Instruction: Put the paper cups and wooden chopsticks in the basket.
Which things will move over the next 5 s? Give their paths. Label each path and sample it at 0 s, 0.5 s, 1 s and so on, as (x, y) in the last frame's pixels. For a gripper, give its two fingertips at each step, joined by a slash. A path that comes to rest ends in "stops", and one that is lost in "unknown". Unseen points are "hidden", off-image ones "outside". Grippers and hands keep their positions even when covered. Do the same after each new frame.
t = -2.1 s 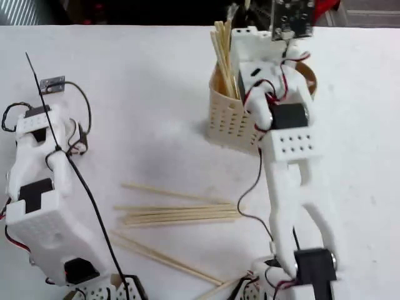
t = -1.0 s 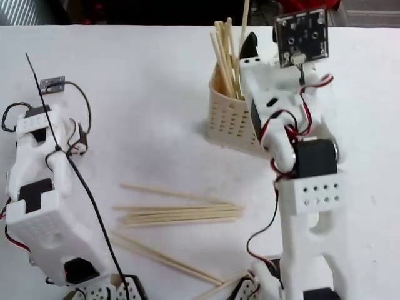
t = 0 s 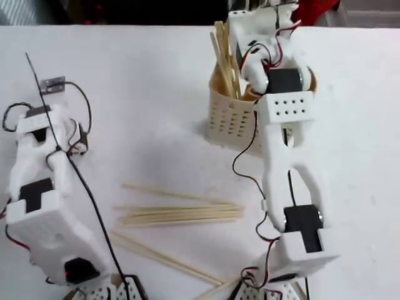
wooden chopstick: (185, 211) (185, 211) (185, 211) (185, 211) (185, 211) (185, 208) (187, 198) (191, 198) (194, 201) stops
wooden chopstick: (173, 207) (173, 207) (173, 207) (173, 207) (173, 207) (174, 205) (177, 196) hidden hidden (179, 204) (179, 204)
right gripper: (241, 30)/(261, 26) (245, 45)/(266, 41) (246, 59)/(268, 55) (223, 99)/(241, 90) (171, 213)/(177, 195) (174, 217)/(179, 197) (179, 202)/(183, 189) (172, 214)/(176, 204) (164, 239)/(167, 227) (161, 254)/(162, 241) (155, 259)/(155, 245)

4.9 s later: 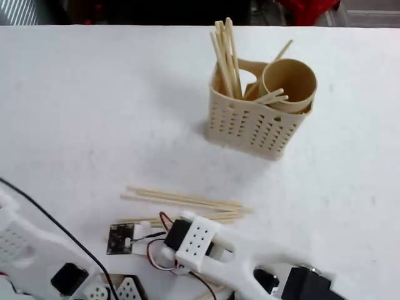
wooden chopstick: (184, 196) (184, 196) (184, 196) (184, 196) hidden (186, 194) (186, 194) (184, 188) (182, 177) (189, 100) (227, 32)
wooden chopstick: (167, 257) (167, 257) (169, 248) (173, 233) stops
wooden chopstick: (163, 261) (163, 261) (165, 252) (170, 237) stops
left gripper: outside outside outside outside outside (26, 107)/(20, 109) (54, 121)/(48, 122) (72, 133)/(66, 133) (72, 139)/(66, 139) stops
right gripper: (160, 251)/(161, 238) (147, 278)/(145, 265) (155, 269)/(153, 257) (171, 224)/(171, 213) (173, 205)/(173, 193) (182, 188)/(186, 176) (186, 189)/(192, 177) (184, 191)/(188, 181) (185, 181)/(189, 174) (197, 112)/(202, 108) (229, 33)/(236, 31)

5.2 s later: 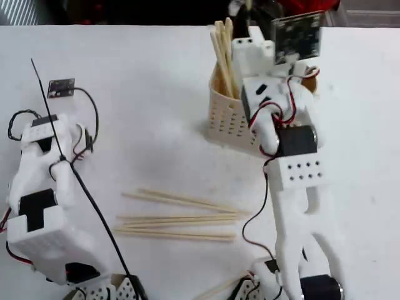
wooden chopstick: (249, 19) (250, 34) (247, 46) (243, 57) (241, 66) (241, 66) (241, 66) (241, 66) hidden hidden hidden
wooden chopstick: (195, 202) (195, 202) (195, 202) (195, 202) (195, 202) (195, 199) (197, 198) (192, 135) (204, 91) (220, 56) (231, 33)
right gripper: (246, 9)/(253, 9) (247, 31)/(253, 31) (224, 90)/(230, 85) (200, 148)/(206, 139) (181, 199)/(187, 186) (181, 198)/(184, 191) (184, 198)/(186, 192) (184, 134)/(188, 129) (197, 84)/(202, 81) (212, 42)/(219, 40) (221, 18)/(230, 16)

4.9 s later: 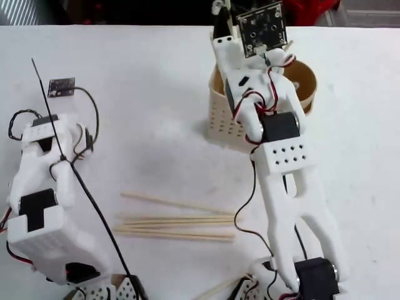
wooden chopstick: (233, 28) (227, 53) (223, 67) (223, 67) (223, 67) (223, 67) hidden hidden (223, 67) stops
wooden chopstick: (180, 204) (180, 204) (180, 204) (180, 204) (181, 199) (175, 140) (200, 63) (232, 29) (234, 45) (232, 62) (232, 63)
left gripper: (72, 141)/(66, 141) (72, 141)/(66, 141) (72, 141)/(66, 141) (72, 141)/(66, 141) (72, 141)/(66, 141) (72, 141)/(66, 141) (72, 141)/(66, 141) (72, 141)/(66, 141) (72, 141)/(66, 141) (82, 149)/(76, 146) (106, 167)/(99, 159)
right gripper: (224, 9)/(232, 7) (208, 57)/(222, 50) (187, 136)/(199, 124) (170, 210)/(173, 197) (175, 203)/(177, 195) (178, 146)/(182, 140) (201, 60)/(207, 56) (225, 14)/(233, 13) (228, 26)/(242, 23) (236, 61)/(255, 55) (257, 129)/(271, 125)

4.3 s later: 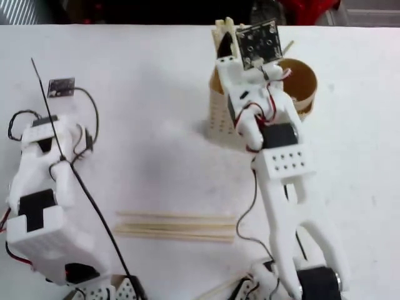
wooden chopstick: (177, 216) (177, 216) (177, 216) (177, 216) (177, 216) (177, 216) (177, 212) (177, 208) (177, 206) (176, 205) (175, 197)
wooden chopstick: (184, 225) (184, 225) (184, 225) (184, 225) (184, 225) (184, 225) (184, 217) (184, 212) stops
wooden chopstick: (176, 227) (176, 227) (176, 227) (176, 227) (176, 227) (176, 227) (177, 218) (177, 212) stops
wooden chopstick: (175, 232) (175, 232) (175, 232) (175, 232) (175, 232) (175, 232) (175, 223) (176, 217) stops
wooden chopstick: (173, 236) (173, 236) (173, 236) (173, 236) (173, 236) (173, 236) (173, 227) (173, 221) stops
left gripper: (72, 141)/(66, 141) (97, 160)/(90, 154) (121, 179)/(113, 166) (141, 205)/(136, 186) (152, 236)/(153, 213) (155, 244)/(158, 222) (154, 230)/(156, 211) (153, 216)/(155, 202) (156, 212)/(156, 200) (158, 208)/(158, 199) (158, 200)/(158, 194)
right gripper: (227, 33)/(249, 28) (249, 102)/(264, 97) (270, 170)/(280, 167) (283, 211)/(289, 209) stops

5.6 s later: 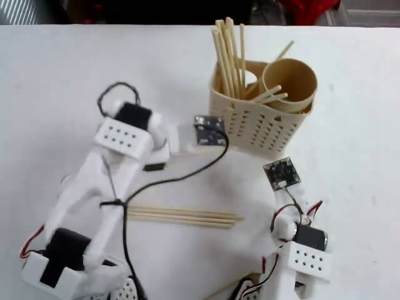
wooden chopstick: (168, 154) (153, 101) (197, 73) (241, 44) (240, 43) (232, 62) (232, 62) (230, 63) (224, 63) (219, 63) (219, 63)
left gripper: (154, 158)/(153, 153) (135, 109)/(133, 104) (187, 81)/(184, 78) (239, 54)/(234, 53) (242, 46)/(234, 44) (217, 40)/(201, 39) (207, 52)/(194, 48) (231, 88)/(220, 77) (196, 118)/(185, 105) (166, 154)/(157, 139) (159, 216)/(157, 199)

